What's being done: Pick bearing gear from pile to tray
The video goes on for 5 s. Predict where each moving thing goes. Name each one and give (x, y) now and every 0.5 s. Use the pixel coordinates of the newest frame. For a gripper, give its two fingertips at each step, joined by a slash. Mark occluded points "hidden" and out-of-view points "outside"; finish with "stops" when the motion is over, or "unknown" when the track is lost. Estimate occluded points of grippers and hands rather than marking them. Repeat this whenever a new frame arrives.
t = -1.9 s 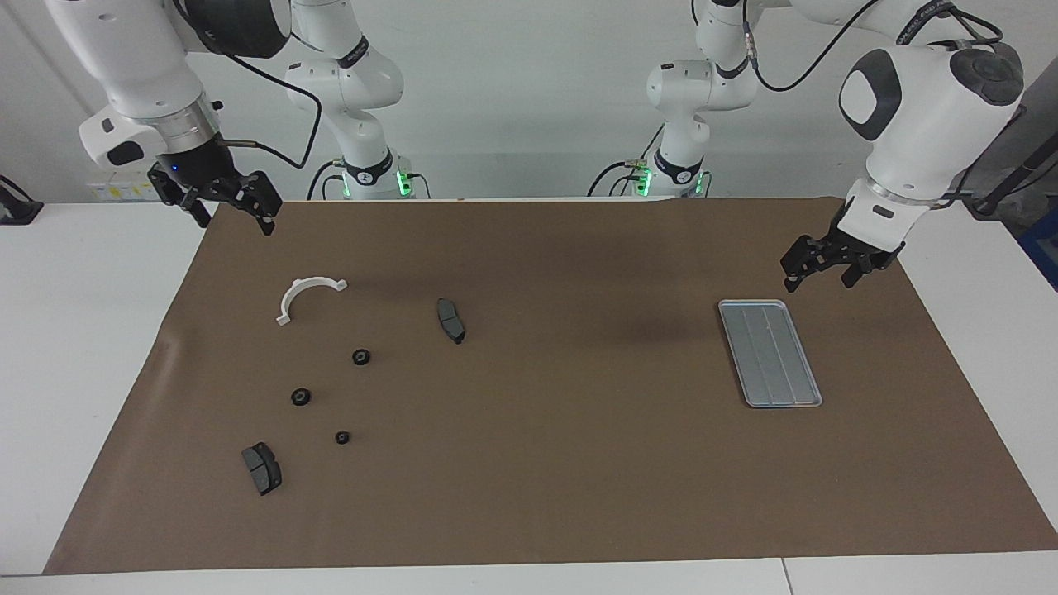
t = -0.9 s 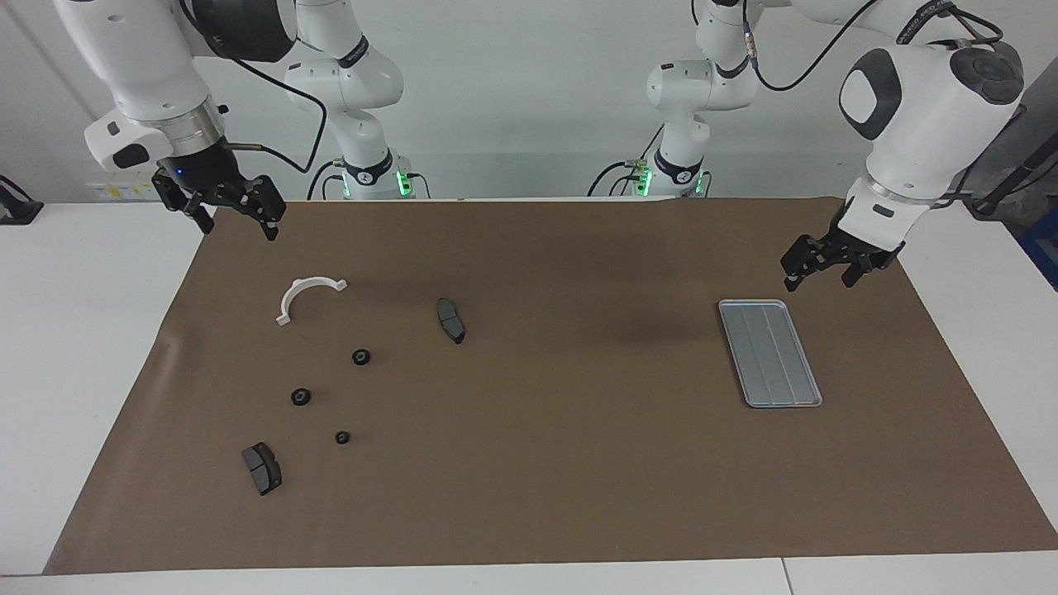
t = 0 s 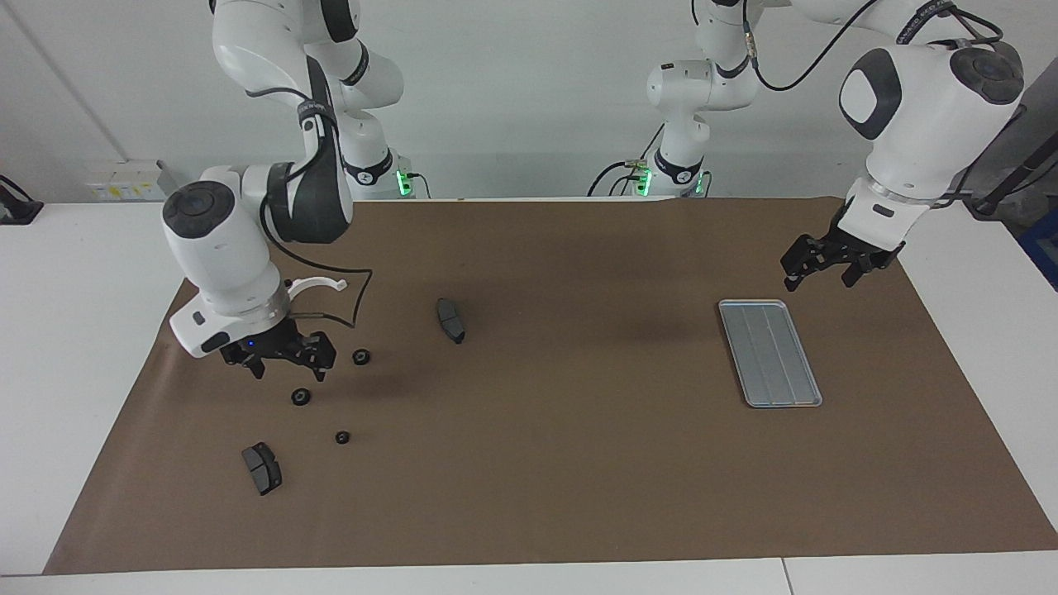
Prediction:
small black bearing gear: (342, 438) (342, 438) (342, 438) (342, 438) (342, 438) (341, 437) (387, 414) (468, 375) (549, 349) (565, 347) (564, 347)
robot's right gripper: (261, 373)/(318, 376) (308, 422)/(361, 416) (313, 439)/(362, 428) (324, 440)/(358, 432) (325, 440)/(356, 432) (334, 438)/(346, 434) (337, 430)/(349, 428) (439, 381)/(451, 382) (542, 346)/(553, 350) (565, 347)/(575, 350) (548, 345)/(575, 352)

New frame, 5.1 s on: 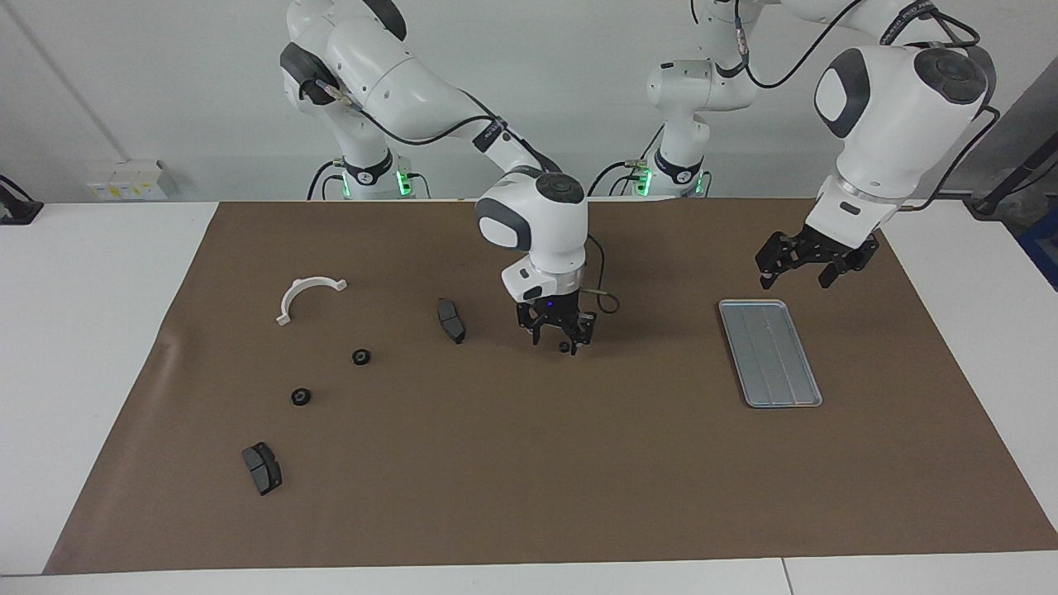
small black bearing gear: (564, 347) (564, 347) (564, 347) (564, 347) (564, 347) (564, 347) (564, 347) (566, 347) (640, 366) (750, 365) (781, 366)
large black bearing gear: (301, 397) (301, 397) (301, 397) (301, 397) (301, 397) (301, 397) (303, 395) (318, 385) (377, 371) (473, 356) (548, 360)
robot's left gripper: (770, 284)/(824, 282) (703, 314)/(755, 311) (599, 337)/(648, 336) (553, 362)/(598, 361) (545, 354)/(582, 353) (551, 353)/(576, 352) (554, 351)/(574, 350) (559, 349)/(570, 349) (615, 370)/(627, 368) (765, 369)/(777, 368) (767, 361)/(786, 360)
robot's right gripper: (540, 344)/(573, 353) (440, 345)/(491, 356) (309, 368)/(364, 362) (272, 393)/(322, 375) (270, 408)/(318, 388) (282, 405)/(314, 392) (290, 403)/(308, 395) (302, 394)/(320, 389) (365, 373)/(384, 372) (468, 356)/(486, 358) (540, 360)/(556, 366)

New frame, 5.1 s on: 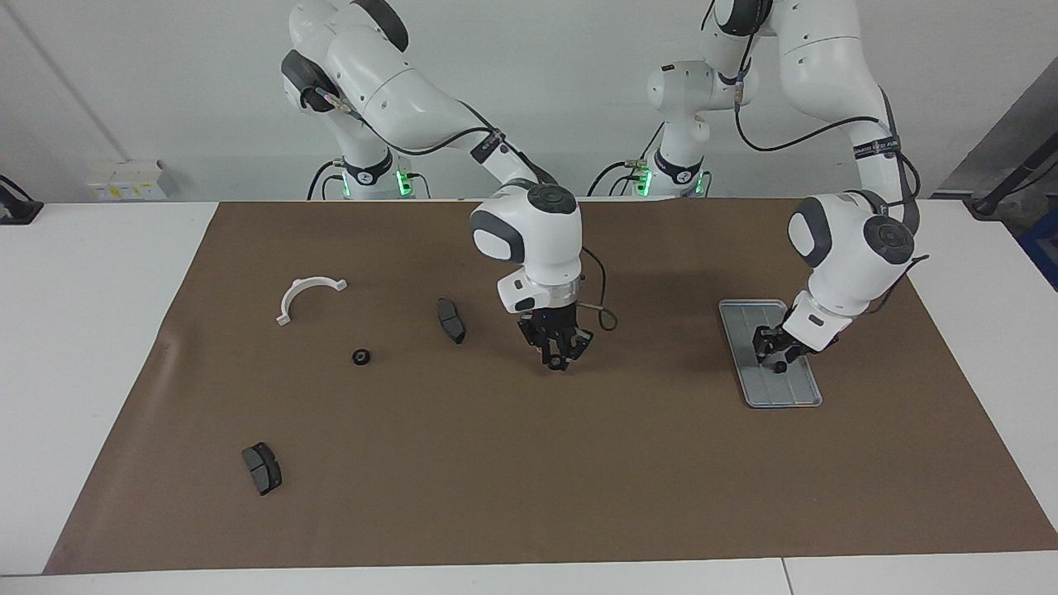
large black bearing gear: (557, 362) (564, 375) (560, 378) (560, 378) (560, 378) (560, 378) (560, 378) (559, 378) (582, 384) (661, 389) (759, 370)
robot's left gripper: (764, 361)/(788, 360) (736, 363)/(781, 361) (673, 367)/(714, 362) (584, 369)/(625, 369) (550, 370)/(589, 373) (539, 375)/(577, 379) (541, 377)/(576, 381) (542, 379)/(572, 383) (552, 383)/(569, 385) (652, 396)/(670, 396) (762, 368)/(779, 370)
robot's right gripper: (546, 363)/(562, 368) (554, 373)/(572, 379) (517, 373)/(561, 387) (413, 364)/(465, 371) (338, 359)/(388, 349) (339, 360)/(384, 345) (348, 357)/(379, 346) (349, 357)/(377, 347) (348, 357)/(374, 348) (347, 359)/(372, 350) (351, 359)/(367, 353)

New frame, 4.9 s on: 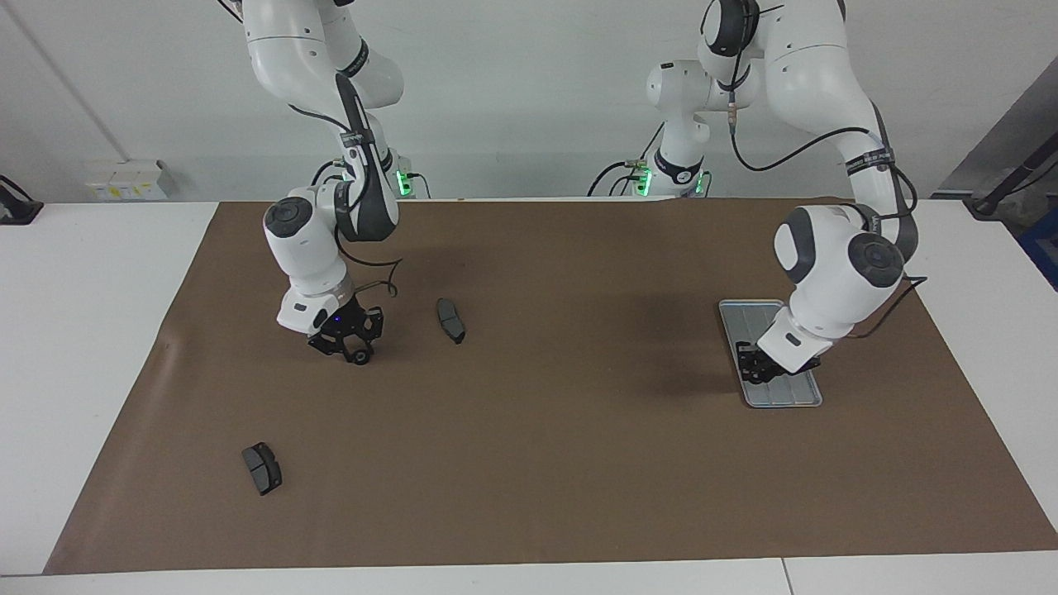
large black bearing gear: (756, 375) (767, 357) stops
medium black bearing gear: (360, 357) (360, 357) (424, 346) (485, 339) (523, 348) (550, 355) stops
robot's left gripper: (743, 378)/(761, 380) (761, 360)/(777, 362) (752, 357)/(788, 362) (705, 364)/(750, 365) (663, 362)/(708, 359) (649, 361)/(694, 359) (601, 368)/(648, 365) (547, 371)/(593, 372) (528, 363)/(570, 366) (533, 360)/(565, 361) (542, 361)/(558, 361)
robot's right gripper: (348, 359)/(371, 351) (351, 359)/(367, 354) (376, 342)/(395, 342) (487, 334)/(504, 338) (539, 348)/(554, 352) (537, 350)/(564, 358) (471, 344)/(518, 356) (366, 349)/(420, 357) (267, 308)/(323, 314) (202, 226)/(262, 231) (212, 230)/(270, 234)

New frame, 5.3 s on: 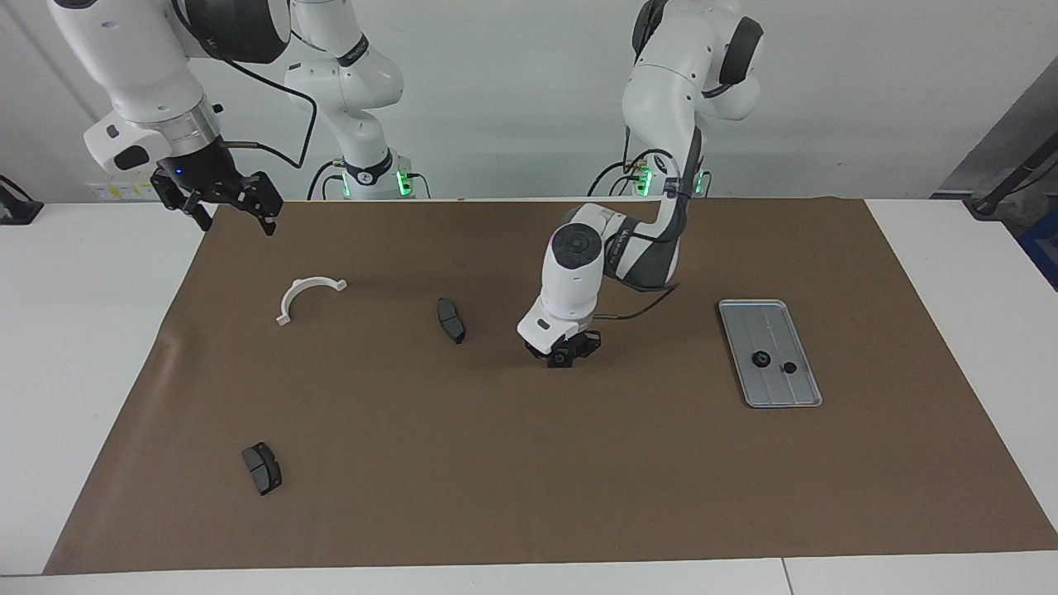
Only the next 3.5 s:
medium black bearing gear: (559, 360) (683, 370) (741, 335) (734, 315) stops
robot's left gripper: (551, 365)/(568, 364) (672, 376)/(689, 373) (745, 334)/(762, 334) (727, 317)/(743, 318) (724, 315)/(742, 315) (723, 317)/(766, 318) (753, 309)/(801, 310) (782, 265)/(836, 266)

